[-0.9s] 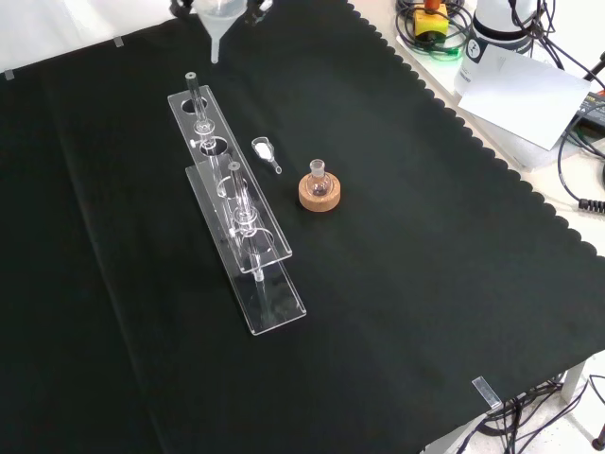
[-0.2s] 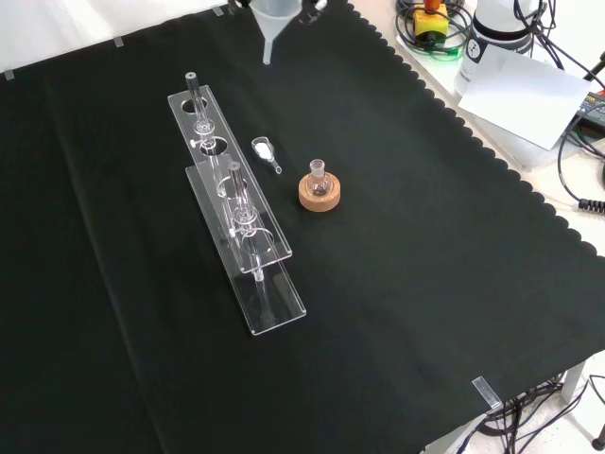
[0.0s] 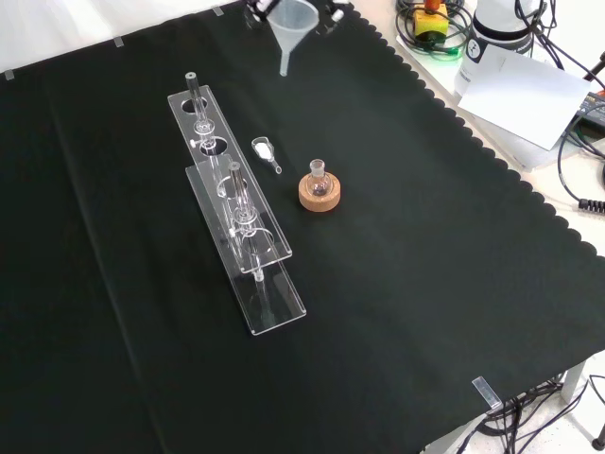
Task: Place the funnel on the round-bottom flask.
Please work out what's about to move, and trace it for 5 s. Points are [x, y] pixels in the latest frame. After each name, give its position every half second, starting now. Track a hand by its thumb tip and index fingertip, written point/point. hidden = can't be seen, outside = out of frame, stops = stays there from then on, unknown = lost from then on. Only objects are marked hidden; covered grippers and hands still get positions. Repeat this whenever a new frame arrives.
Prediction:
translucent plastic funnel: [291, 26] [310, 60] [318, 98] [319, 108] [318, 119] [315, 129] [315, 130] [316, 132] [317, 135] stops
white five-fingered robot hand: [322, 29]/[260, 19] [342, 61]/[277, 61] [348, 97]/[285, 107] [348, 106]/[286, 118] [347, 117]/[286, 129] [343, 126]/[284, 138] [344, 127]/[284, 140] [346, 129]/[285, 143] [347, 131]/[287, 145] stops

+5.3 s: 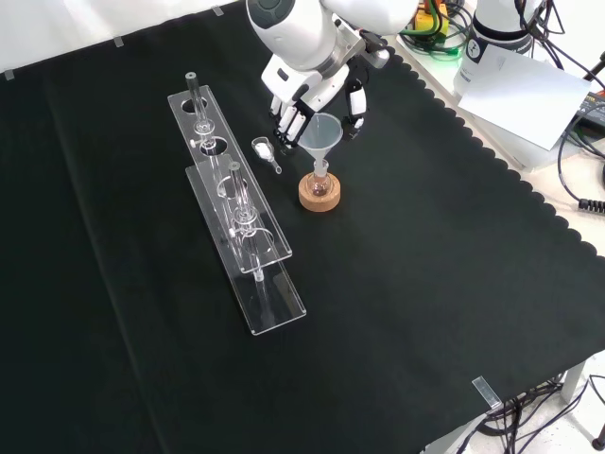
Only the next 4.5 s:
white five-fingered robot hand: [349, 134]/[289, 149] [346, 132]/[286, 148] [344, 125]/[285, 144] [348, 126]/[288, 147] [354, 130]/[292, 151] [353, 130]/[289, 152] [349, 129]/[286, 151] [353, 131]/[285, 152] [358, 128]/[284, 149] [360, 125]/[285, 144]

